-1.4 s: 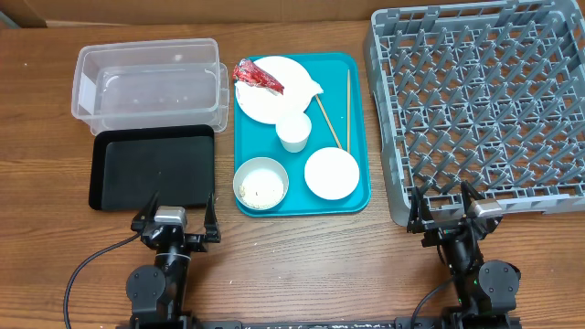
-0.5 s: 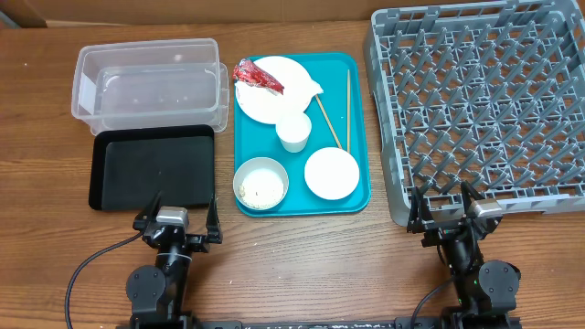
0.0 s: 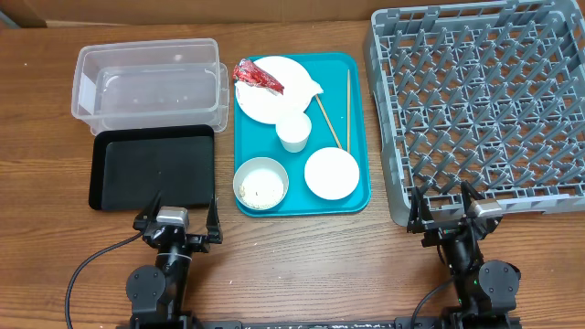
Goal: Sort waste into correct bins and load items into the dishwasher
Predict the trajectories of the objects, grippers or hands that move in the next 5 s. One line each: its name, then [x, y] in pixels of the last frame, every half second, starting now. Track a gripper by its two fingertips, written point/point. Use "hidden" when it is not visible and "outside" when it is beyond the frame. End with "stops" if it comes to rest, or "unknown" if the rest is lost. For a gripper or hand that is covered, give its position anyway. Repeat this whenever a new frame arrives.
crumpled white napkin: [279, 92] [279, 92] [279, 92] [279, 92] [279, 92] [279, 92] [279, 92] [279, 92] [277, 93] [278, 80] [276, 68]
robot's left gripper: [162, 192]/[212, 196] [161, 191]/[211, 195] [149, 175]/[204, 180] [151, 141]/[204, 145] [194, 140]/[239, 149] [229, 86]/[275, 96] [245, 79]/[287, 76] [257, 96]/[291, 92] [273, 98]/[273, 98] [272, 81]/[272, 81] [262, 70]/[262, 70]

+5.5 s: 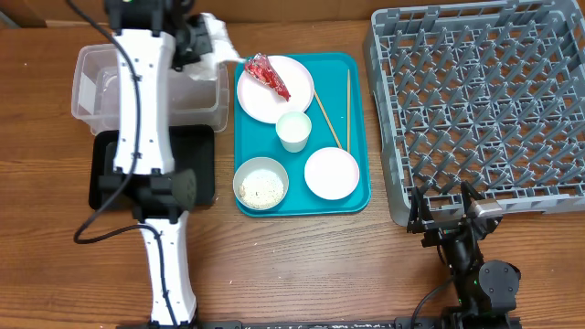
crumpled white napkin: [203, 51] [179, 85] [175, 90] stops
robot's left gripper: [193, 56]/[193, 56] [160, 88]/[178, 80] [134, 79]/[176, 60] [156, 55]/[206, 41] [187, 54]/[239, 45] [234, 52]/[286, 51] [283, 41]/[331, 53] [286, 30]/[334, 46] [286, 31]/[333, 49] [287, 25]/[332, 38] [264, 67]/[289, 64]

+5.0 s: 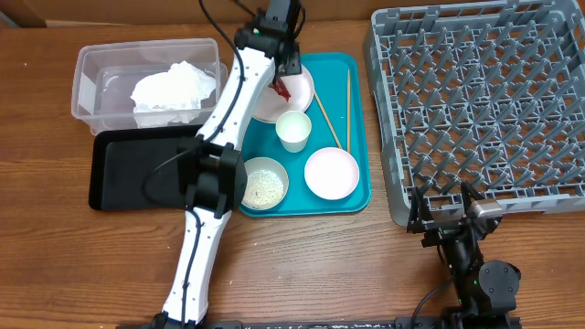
red foil wrapper: [266, 76] [266, 78] [266, 88] [237, 85] [209, 83] [180, 80] [185, 87] [190, 93] stops
robot's left gripper: [264, 67]/[289, 64] [272, 83]/[282, 81] [273, 92]/[273, 92] [229, 27]/[230, 27] [168, 58]/[168, 58] [179, 75]/[179, 75] [160, 84]/[200, 70] [164, 64]/[213, 50] [205, 63]/[260, 59] [209, 59]/[263, 58] [225, 60]/[277, 62]

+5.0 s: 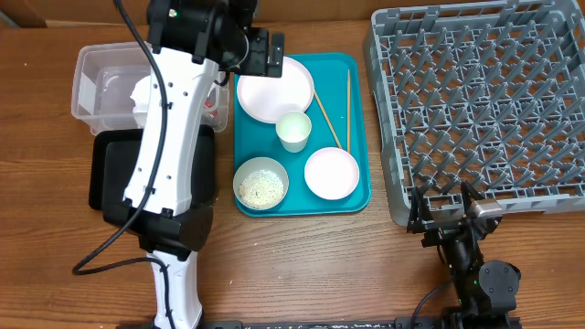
pale grey bowl: [261, 184] [261, 184] [261, 184] [261, 184] [261, 184] [261, 184] [261, 184] [261, 186] [259, 186] [235, 177] [187, 174]
white rice: [261, 188] [261, 188] [261, 188] [261, 188] [261, 188] [261, 188] [261, 188] [261, 190] [260, 190] [236, 182] [188, 181]
robot's left gripper: [225, 60]/[277, 62] [232, 58]/[284, 61] [239, 56]/[290, 61] [263, 60]/[312, 68] [276, 94]/[316, 102] [266, 124]/[313, 133] [278, 181]/[308, 189] [282, 199]/[292, 202] [282, 202]/[282, 202] [261, 180]/[262, 180] [214, 168]/[214, 168]

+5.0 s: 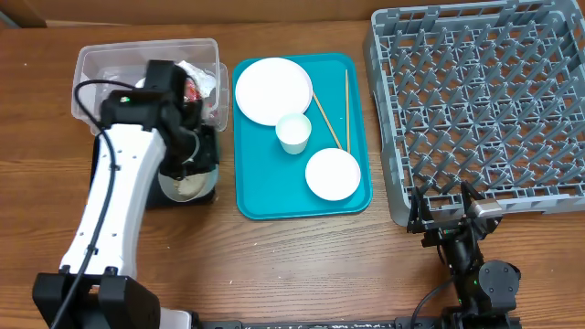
pale grey bowl: [187, 174] [175, 172] [173, 153] [175, 139] [177, 139] [175, 140] [167, 147] [164, 142] [188, 147] [219, 158] [251, 169]
white rice: [188, 181] [171, 180] [166, 173] [172, 180] stops
robot's left gripper: [214, 168]/[214, 168] [185, 163]/[185, 163] [173, 144]/[173, 144] [163, 134]/[163, 134] [162, 133]/[162, 133] [161, 133]/[161, 133] [160, 138]/[160, 138] [176, 132]/[176, 132] [211, 138]/[211, 138] [263, 166]/[263, 166] [278, 181]/[278, 181]

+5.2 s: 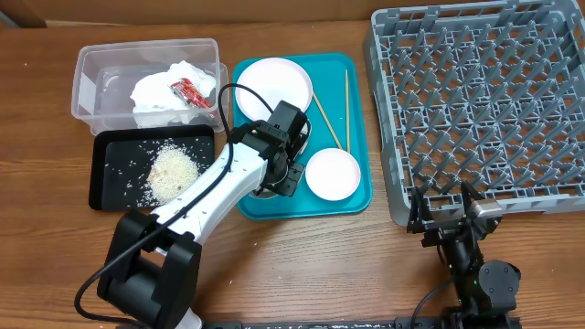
white cup: [293, 133] [293, 133] [293, 133] [293, 133] [293, 133] [293, 133] [293, 134] [293, 133] [297, 120] [303, 105] [307, 93]
robot's left gripper: [275, 180]/[284, 184] [269, 164]/[291, 173] [276, 144]/[296, 153] [274, 141]/[299, 151] [275, 124]/[307, 137] [278, 118]/[312, 126] [268, 119]/[303, 121] [268, 124]/[281, 123] [282, 125]/[282, 125] [285, 96]/[285, 96] [293, 92]/[293, 92]
robot's right gripper: [416, 189]/[462, 182] [416, 189]/[462, 182] [416, 189]/[462, 182] [416, 189]/[462, 182] [416, 189]/[462, 182] [416, 189]/[462, 182] [416, 189]/[461, 182] [418, 187]/[458, 184] [418, 187]/[458, 184] [424, 175]/[465, 171] [398, 124]/[440, 126]

